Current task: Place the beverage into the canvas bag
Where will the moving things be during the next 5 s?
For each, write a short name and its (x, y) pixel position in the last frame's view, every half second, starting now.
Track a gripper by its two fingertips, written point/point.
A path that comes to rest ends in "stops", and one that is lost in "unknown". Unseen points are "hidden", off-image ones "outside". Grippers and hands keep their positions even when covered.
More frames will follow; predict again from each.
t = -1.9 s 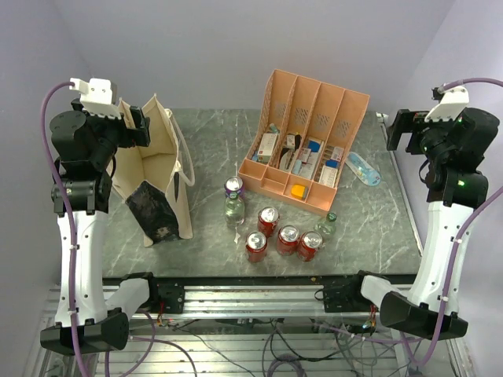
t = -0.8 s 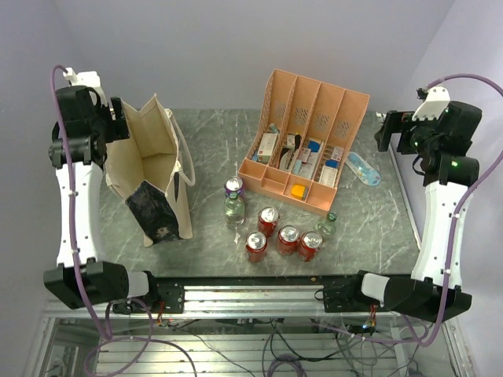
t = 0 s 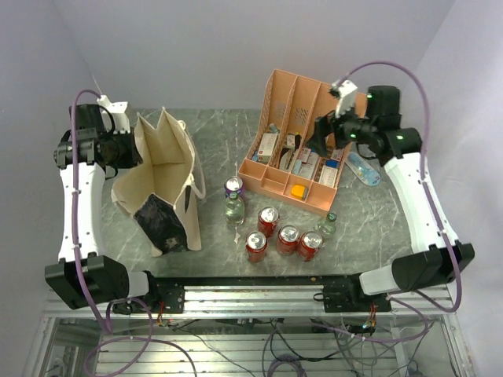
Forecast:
canvas bag: (160, 183) (173, 196) (175, 195) (175, 195) (176, 195) (176, 195) (174, 195) (175, 195) (176, 196) (179, 199) (182, 202)
clear glass bottle: (234, 209) (234, 209) (234, 209) (234, 209) (234, 209) (237, 204) (243, 191) (233, 131) (200, 149) (181, 169) (187, 188)
robot's left gripper: (143, 161)/(143, 161) (155, 175)/(161, 175) (146, 172)/(166, 172) (139, 170)/(161, 171) (136, 168)/(159, 169) (134, 167)/(158, 168) (132, 159)/(156, 161) (137, 160)/(154, 161) (148, 169)/(150, 170) (158, 175)/(158, 175) (165, 182)/(167, 183)
robot's right gripper: (306, 144)/(328, 128) (243, 194)/(249, 170) (232, 207)/(235, 185) (229, 203)/(231, 189) (230, 203)/(231, 191) (232, 201)/(233, 194) (241, 183)/(243, 175) (236, 123)/(240, 112) (193, 136)/(196, 127) (173, 155)/(175, 146) (179, 181)/(180, 173)

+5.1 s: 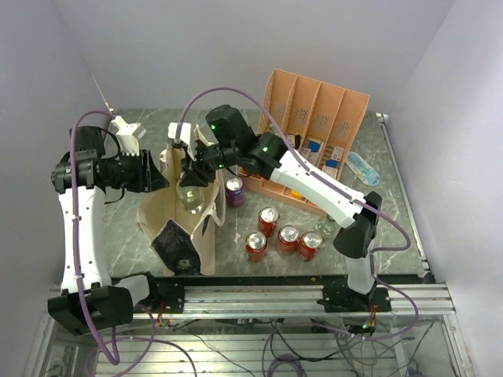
canvas bag: (182, 203) (182, 203) (181, 204) (181, 204) (181, 203) (180, 198) (183, 193) (189, 192) (191, 192) (194, 194) (201, 201)
clear glass bottle: (189, 192) (190, 195) (193, 190) (195, 188) (193, 183) (194, 177) (197, 174) (198, 176) (200, 179) (201, 184) (208, 187)
robot's left gripper: (161, 182)/(170, 183) (150, 168)/(164, 168) (159, 169)/(159, 169) (160, 172)/(160, 172) (158, 174)/(158, 174) (151, 177)/(151, 177) (143, 154)/(156, 157) (150, 152)/(167, 168) (177, 192)/(187, 213) (191, 221)/(191, 221) (202, 237)/(202, 237)
robot's right gripper: (180, 183)/(181, 175) (179, 186)/(180, 179) (181, 180)/(182, 173) (186, 183)/(187, 176) (183, 177)/(184, 170) (186, 169)/(188, 162) (190, 168)/(192, 161) (193, 168)/(196, 162) (195, 170)/(198, 164) (193, 176)/(196, 170) (201, 178)/(203, 171)

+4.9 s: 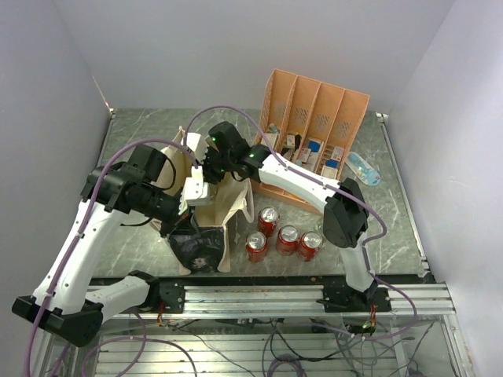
canvas bag: (200, 201) (202, 201) (205, 194) (207, 188) stops
clear glass bottle: (207, 187) (211, 186) (210, 177) (210, 174) (209, 173) stops
robot's left gripper: (202, 234)/(202, 234) (204, 238)/(204, 238) (204, 234)/(204, 234) (205, 231)/(205, 231) (208, 211)/(207, 232) (195, 168)/(206, 194) (164, 137)/(190, 153) (167, 142)/(189, 152) (171, 143)/(191, 152) (170, 141)/(189, 148) (168, 140)/(186, 146)
robot's right gripper: (200, 178)/(202, 171) (201, 177)/(202, 169) (202, 168)/(204, 161) (202, 165)/(203, 158) (204, 166)/(205, 159) (203, 167)/(204, 160) (203, 167)/(204, 160) (205, 168)/(206, 160) (202, 162)/(204, 150) (200, 159)/(203, 145) (196, 154)/(200, 139)

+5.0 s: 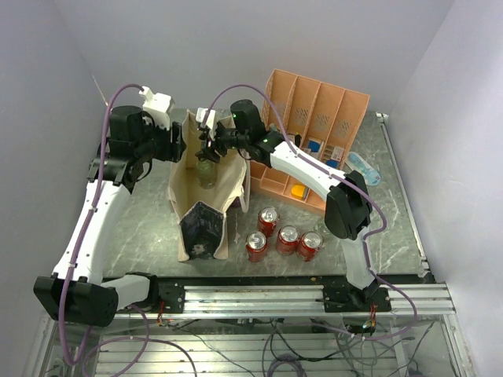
clear glass bottle: (325, 227) (325, 227) (325, 227) (325, 227) (325, 227) (325, 227) (326, 226) (327, 212) (318, 137) (246, 145) (220, 162)
robot's left gripper: (169, 140)/(186, 146) (169, 148)/(173, 149) (162, 153)/(169, 155) (156, 145)/(183, 159) (154, 141)/(180, 158) (155, 143)/(181, 159) (153, 142)/(179, 159) (153, 138)/(178, 158) (158, 153)/(175, 178) (161, 172)/(175, 199) (168, 178)/(180, 207)
robot's right gripper: (196, 154)/(200, 139) (194, 150)/(197, 134) (211, 137)/(219, 116) (291, 177)/(305, 155) (325, 223)/(337, 202) (326, 226)/(334, 212) (326, 225)/(332, 216) (331, 214)/(335, 208) (331, 136)/(338, 129) (251, 135)/(256, 126) (222, 151)/(226, 142)

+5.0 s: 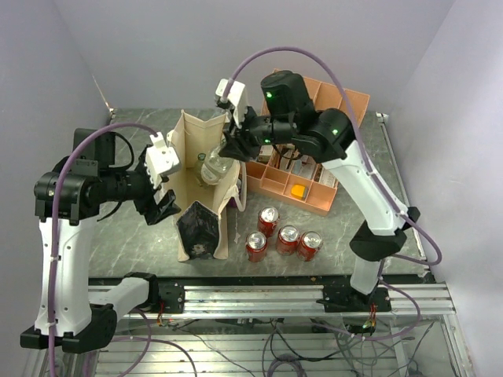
canvas bag: (202, 185) (202, 185) (203, 186) (202, 187) (201, 189) (200, 189) (199, 190) (198, 192) (197, 196) stops
clear glass bottle: (205, 171) (205, 171) hidden (205, 172) (204, 174) (204, 174) (204, 174) (204, 176) stops
clear glass bottle: (219, 163) (206, 185) (203, 202) (203, 210) hidden hidden hidden hidden hidden hidden hidden
robot's left gripper: (170, 180)/(182, 209) (185, 204)/(189, 224) (185, 224)/(185, 225) (184, 225)/(184, 225) (183, 225)/(183, 225) (183, 222)/(183, 222) (183, 217)/(183, 217) (183, 217)/(183, 217) (183, 218)/(183, 218) (181, 228)/(181, 228) (181, 235)/(181, 236)
robot's right gripper: (220, 152)/(223, 143) (204, 173)/(207, 166) (196, 199)/(197, 192) (198, 212)/(199, 206) (202, 217)/(203, 211) (205, 218)/(205, 212) (205, 220)/(206, 214) (207, 222)/(207, 217) (214, 230)/(214, 225) (218, 235)/(219, 229) (214, 237)/(215, 231)

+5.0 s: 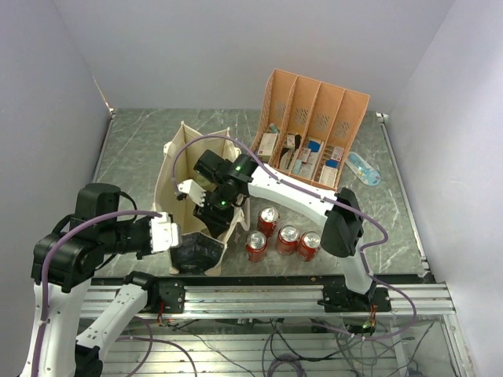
robot's left gripper: (181, 235)/(181, 235) (185, 215)/(186, 242) (194, 217)/(194, 236) (198, 229)/(198, 229) (199, 226)/(199, 226) (196, 228)/(196, 228) (194, 233)/(194, 233) (191, 243)/(190, 245) (191, 236)/(191, 246) (189, 216)/(190, 249) (183, 204)/(187, 239)
robot's right gripper: (214, 237)/(215, 230) (211, 235)/(212, 229) (209, 234)/(210, 228) (207, 231)/(207, 225) (215, 235)/(215, 229) (224, 237)/(225, 231) (224, 241)/(225, 235) (218, 241)/(218, 235) (213, 242)/(213, 236) (211, 245)/(211, 238) (208, 256)/(209, 239)

